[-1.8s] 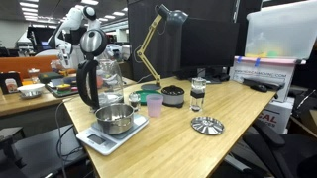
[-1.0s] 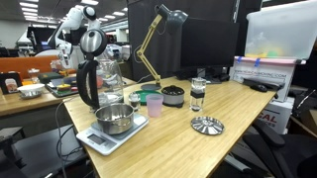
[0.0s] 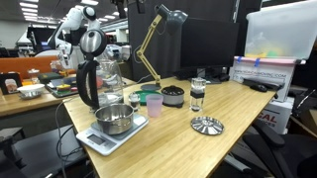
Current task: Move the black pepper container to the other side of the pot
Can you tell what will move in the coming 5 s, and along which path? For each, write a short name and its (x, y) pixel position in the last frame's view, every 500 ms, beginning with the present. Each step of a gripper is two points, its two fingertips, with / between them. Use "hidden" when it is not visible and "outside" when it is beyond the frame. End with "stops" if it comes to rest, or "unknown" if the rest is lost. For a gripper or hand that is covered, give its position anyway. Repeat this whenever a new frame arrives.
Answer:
gripper: (142, 12)/(124, 18) (144, 11)/(126, 17) (142, 25)/(126, 26) (145, 42)/(129, 41) (143, 53)/(128, 51) (139, 58)/(124, 56) (136, 72)/(120, 70) (135, 83)/(119, 80) (136, 83)/(120, 80) (137, 86)/(121, 84) (140, 91)/(125, 90)

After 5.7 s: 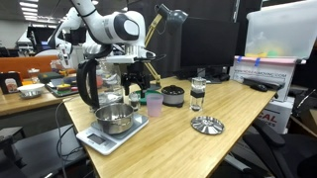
small clear black pepper shaker: (135, 102) (136, 101) (138, 100) (140, 97) (143, 81) (141, 60) (129, 57) (116, 53) (104, 52) (97, 67) (89, 82)
round steel and black kettle lid: (97, 49) (97, 49) (97, 49) (97, 48) (94, 44) (93, 43) (93, 43) (92, 43) (92, 43) hidden hidden
gripper: (142, 98)/(128, 96) (141, 100)/(129, 98) (139, 101)/(132, 100) (144, 97)/(138, 95) (148, 81)/(141, 80) (147, 57)/(140, 57) (145, 41)/(137, 42) (134, 39)/(126, 40) (115, 48)/(106, 48) (97, 69)/(87, 68) (92, 88)/(83, 86)

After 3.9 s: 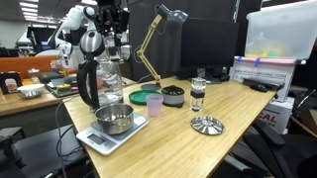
small clear black pepper shaker: (105, 50) (98, 65) (90, 80) (83, 95) (88, 97) (84, 103) (82, 109) (85, 114) (86, 116) (88, 116) (89, 115)
gripper: (118, 46)/(109, 47) (98, 66)/(89, 65) (92, 86)/(83, 84) (89, 93)/(81, 90) (93, 96)/(86, 92) (84, 105)/(79, 100) (86, 109)/(81, 105) (89, 115)/(83, 111) (91, 116)/(85, 112) (99, 112)/(88, 106) (113, 81)/(97, 78)

